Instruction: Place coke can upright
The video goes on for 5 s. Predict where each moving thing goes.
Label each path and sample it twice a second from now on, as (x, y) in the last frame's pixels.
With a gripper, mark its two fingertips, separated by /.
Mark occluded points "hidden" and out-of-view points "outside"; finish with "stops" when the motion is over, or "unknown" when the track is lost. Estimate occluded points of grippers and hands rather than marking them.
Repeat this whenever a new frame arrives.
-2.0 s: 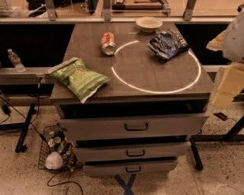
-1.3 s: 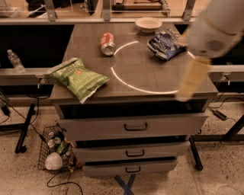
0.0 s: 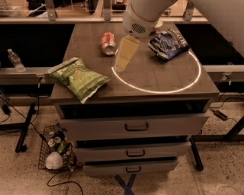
red coke can: (108, 44) (108, 44) (108, 44) (108, 44) (108, 44) (108, 44) (108, 44) (108, 44) (108, 43) (108, 40) (109, 32)
robot gripper: (119, 69)/(149, 31) (109, 58)/(137, 28) (100, 47)/(129, 24) (96, 42)/(128, 25) (93, 40)/(128, 27) (91, 39)/(128, 31) (91, 40)/(128, 34) (93, 44)/(125, 38) (97, 45)/(120, 39) (100, 41)/(116, 36) (98, 32)/(115, 26)

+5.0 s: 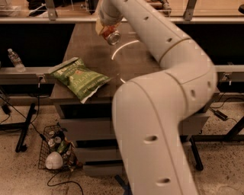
red coke can: (109, 32) (115, 21) (118, 27) (122, 36) (125, 35) (128, 35) (138, 37) (143, 43) (146, 50) (148, 56) (151, 59)
robot gripper: (98, 32)/(115, 26) (102, 22)/(117, 15) (106, 26)/(120, 19) (112, 34)/(125, 28) (114, 34)/(127, 27) (117, 34)/(130, 27) (127, 35)/(140, 28) (133, 42)/(146, 34) (136, 49)/(150, 40) (139, 56)/(154, 46) (142, 60)/(157, 50)

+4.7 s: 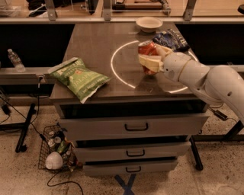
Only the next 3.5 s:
red coke can: (149, 58) (151, 60) (154, 61) (156, 63) (157, 63) stops
robot gripper: (140, 59)/(155, 48) (143, 61)/(158, 51) (145, 63)/(161, 54) (148, 65)/(167, 55) (150, 68)/(177, 51) (153, 71)/(188, 48) (169, 57)/(214, 33) (183, 42)/(237, 20)

